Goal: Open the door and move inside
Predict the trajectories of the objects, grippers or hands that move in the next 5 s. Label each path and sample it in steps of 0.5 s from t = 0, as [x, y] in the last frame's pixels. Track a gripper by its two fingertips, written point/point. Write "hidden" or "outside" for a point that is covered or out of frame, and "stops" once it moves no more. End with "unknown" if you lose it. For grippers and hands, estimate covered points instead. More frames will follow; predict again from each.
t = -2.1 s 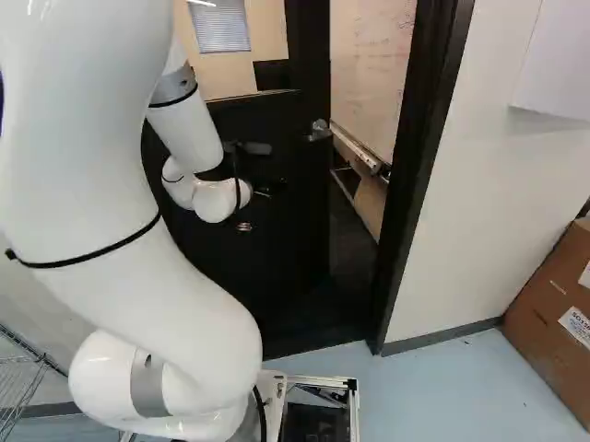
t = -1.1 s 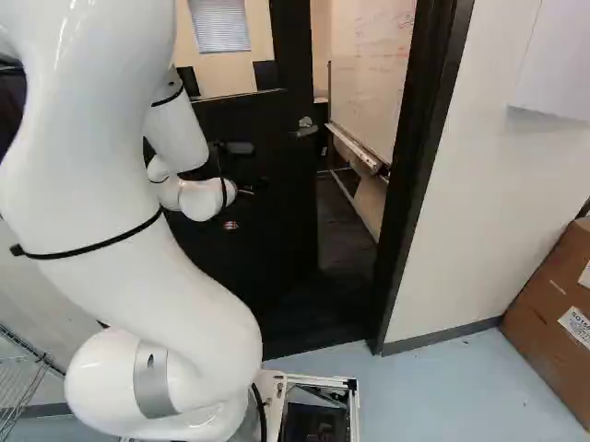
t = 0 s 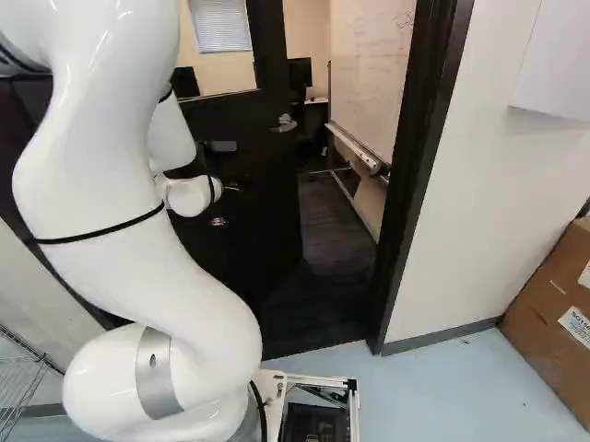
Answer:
dark door with window: [183, 160] [176, 159] [170, 159] [164, 159] [157, 159] [150, 160] [142, 161] [135, 162] [128, 164] [124, 165] [123, 166]
black robot gripper: [250, 176]/[198, 178] [243, 174]/[192, 176] [236, 173]/[186, 174] [230, 171]/[181, 173] [223, 170]/[175, 172] [216, 168]/[169, 170] [209, 165]/[162, 167] [202, 163]/[157, 166] [198, 162]/[153, 164] [199, 161]/[154, 164] [207, 161]/[161, 163]

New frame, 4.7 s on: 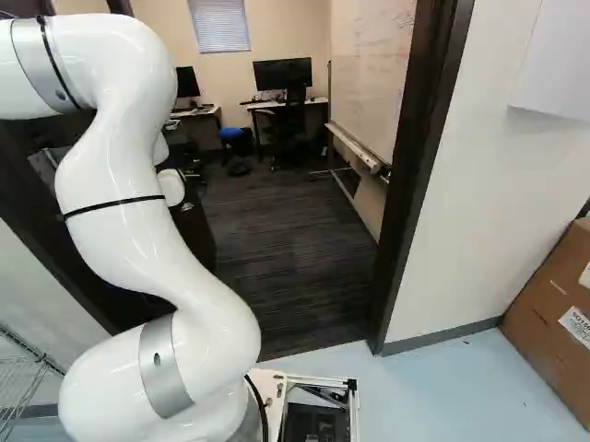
black robot gripper: [200, 161]/[155, 164] [212, 161]/[166, 163] [216, 161]/[169, 163] [233, 165]/[182, 167] [250, 170]/[196, 171] [268, 178]/[208, 180] [285, 192]/[218, 193] [293, 204]/[219, 206] [296, 208]/[219, 210] stops

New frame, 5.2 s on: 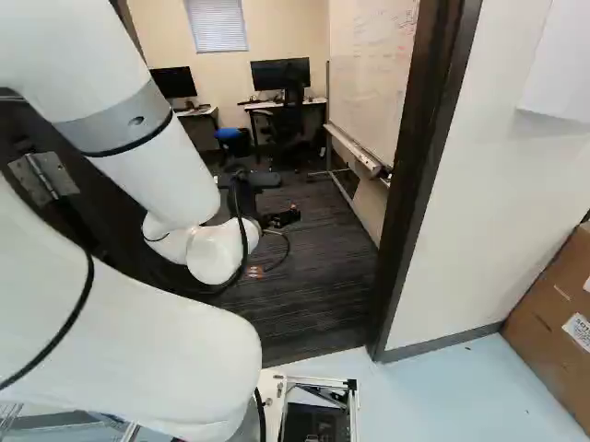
dark door with window: [120, 171] [112, 180] [102, 191] [101, 201] [106, 212] [109, 222] [107, 230] [100, 240] [89, 251] [76, 265] [59, 286]

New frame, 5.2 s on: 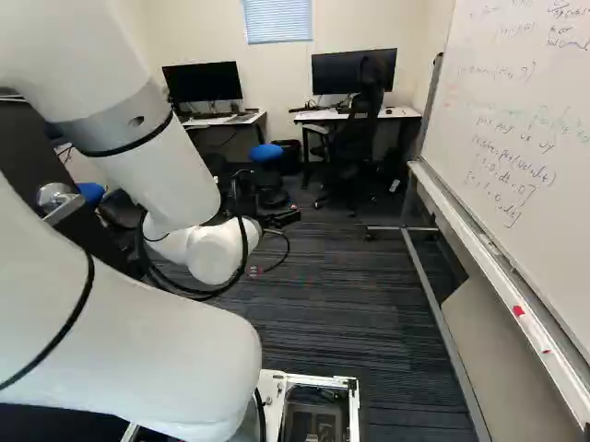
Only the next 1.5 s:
dark door with window: [53, 296] [43, 341] [32, 378] [28, 392]

